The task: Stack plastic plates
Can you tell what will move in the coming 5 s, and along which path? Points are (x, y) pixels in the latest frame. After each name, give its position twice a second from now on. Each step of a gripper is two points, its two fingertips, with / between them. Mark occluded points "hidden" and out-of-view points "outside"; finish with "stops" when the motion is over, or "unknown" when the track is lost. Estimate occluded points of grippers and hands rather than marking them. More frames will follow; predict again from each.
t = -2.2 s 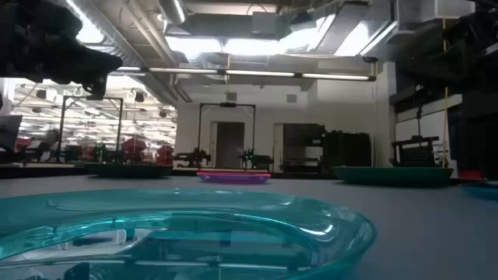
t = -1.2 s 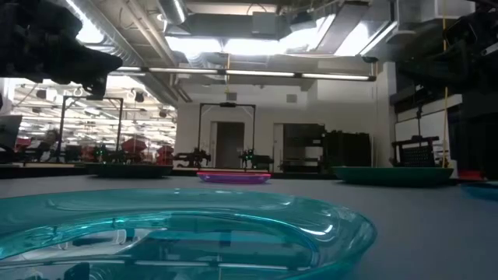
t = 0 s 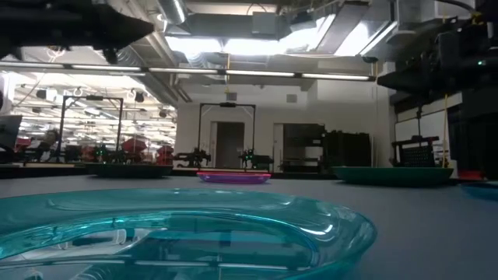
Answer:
green plastic plate: (392, 176) (392, 176) (392, 176) (392, 176) (392, 176) (392, 176) (392, 176) (395, 171) (374, 170) (347, 170) (317, 142)
robot's left gripper: (158, 30)/(158, 30) (221, 53)/(221, 53) (286, 64)/(286, 64) (330, 90)/(331, 90) (351, 128)/(360, 128) (361, 155)/(370, 157) (361, 161)/(367, 166) (361, 171)/(366, 178) (363, 175)/(365, 178) (366, 176)/(366, 176) (368, 142)/(368, 142)
robot's right gripper: (382, 82)/(382, 82) (379, 86)/(379, 86) (379, 87)/(379, 87) (379, 88)/(379, 88) (379, 90)/(379, 90) (380, 94)/(380, 94) (380, 94)/(380, 94) (380, 93)/(380, 93) (380, 93)/(380, 93) (379, 90)/(379, 90) (380, 67)/(380, 67)

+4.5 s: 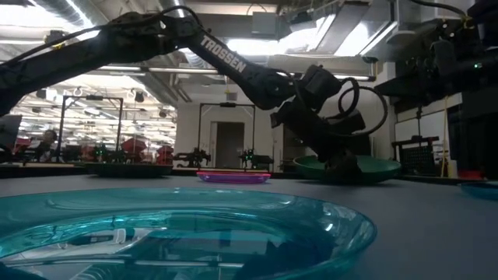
green plastic plate: (347, 170) (317, 142) (287, 115) (258, 88) (255, 124) (253, 161) (254, 175) stops
robot's left gripper: (366, 176)/(366, 176) (368, 142)/(368, 142) (335, 115)/(335, 115) (266, 74)/(266, 74) (234, 108)/(234, 108) (240, 151)/(239, 152) (241, 159)/(240, 160) (217, 108)/(209, 105) (76, 68)/(66, 50) outside outside
robot's right gripper: (379, 90)/(379, 90) (380, 67)/(380, 67) (385, 50)/(385, 50) (385, 49)/(385, 49) (385, 52)/(385, 52) (384, 62)/(384, 62) (384, 61)/(384, 61) (384, 63)/(384, 63) (384, 59)/(384, 59) stops

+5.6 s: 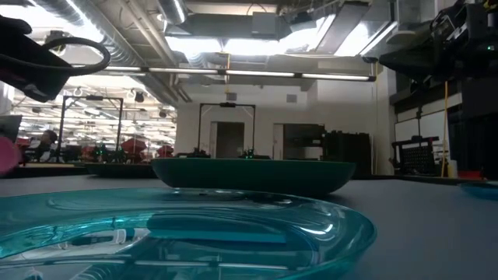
pink plastic plate: (5, 155) (12, 169) (107, 107) (224, 83) (274, 124) (265, 156) (258, 163) hidden hidden hidden hidden
robot's left gripper: outside outside (71, 78)/(71, 78) (233, 54)/(233, 54) (269, 121)/(269, 120) (233, 164)/(233, 164) (237, 165)/(236, 165) (239, 125)/(234, 123) (210, 88)/(206, 89) (157, 103)/(155, 105) (141, 140)/(143, 143)
robot's right gripper: (385, 59)/(385, 59) (385, 60)/(385, 60) (385, 62)/(385, 62) (385, 63)/(385, 63) (385, 67)/(385, 67) stops

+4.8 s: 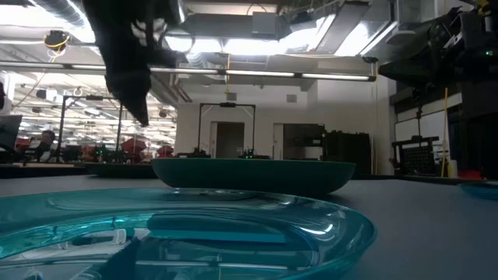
dark plastic plate: (128, 170) (128, 170) (128, 170) (127, 164) (121, 169) (120, 170) (120, 170) (124, 170) (137, 170) (174, 147) (218, 118)
robot's left gripper: (145, 123)/(146, 127) (139, 146)/(141, 149) (132, 160)/(134, 163) (130, 168)/(131, 171) (140, 161)/(141, 163) (132, 165)/(133, 167) (131, 170)/(132, 172) (130, 176)/(130, 176) (137, 174)/(137, 175) (175, 143)/(175, 143) (217, 76)/(216, 76)

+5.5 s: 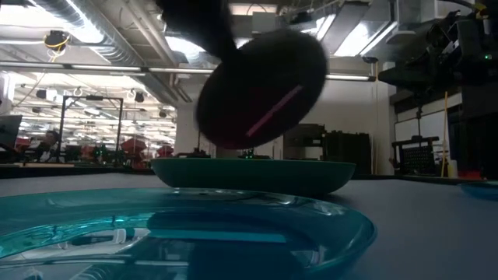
dark plastic plate: (261, 89) (258, 118) (256, 132) (255, 153) (254, 166) stops
transparent teal plate: (170, 237) (170, 237) (170, 237) (170, 237) (170, 237) (170, 237) (170, 237) (170, 237) (176, 238) (184, 239) (194, 234)
robot's left gripper: (246, 71)/(246, 71) (247, 109)/(247, 109) (233, 130)/(232, 130) (237, 131)/(233, 133) (242, 106)/(233, 104) (200, 81)/(198, 65) (72, 155)/(62, 150) (98, 184)/(99, 181) (113, 212)/(117, 207) (132, 208)/(132, 207) (146, 200)/(146, 200)

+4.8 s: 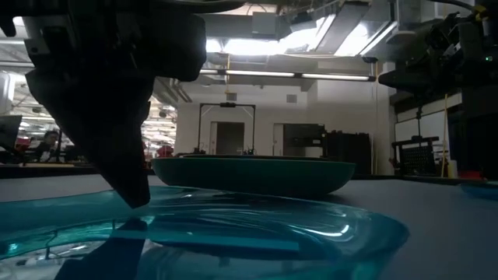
transparent teal plate: (188, 240) (212, 216) (274, 124) (265, 129) (259, 141) (260, 152) hidden hidden hidden hidden hidden
robot's left gripper: (139, 206)/(139, 205) (180, 151)/(180, 151) (250, 90)/(250, 90) (256, 97)/(256, 97) (253, 113)/(253, 113) (259, 135)/(259, 135) (256, 137)/(257, 137) (232, 128)/(232, 128) (206, 148)/(210, 148) (203, 171)/(208, 169) (205, 172)/(210, 171)

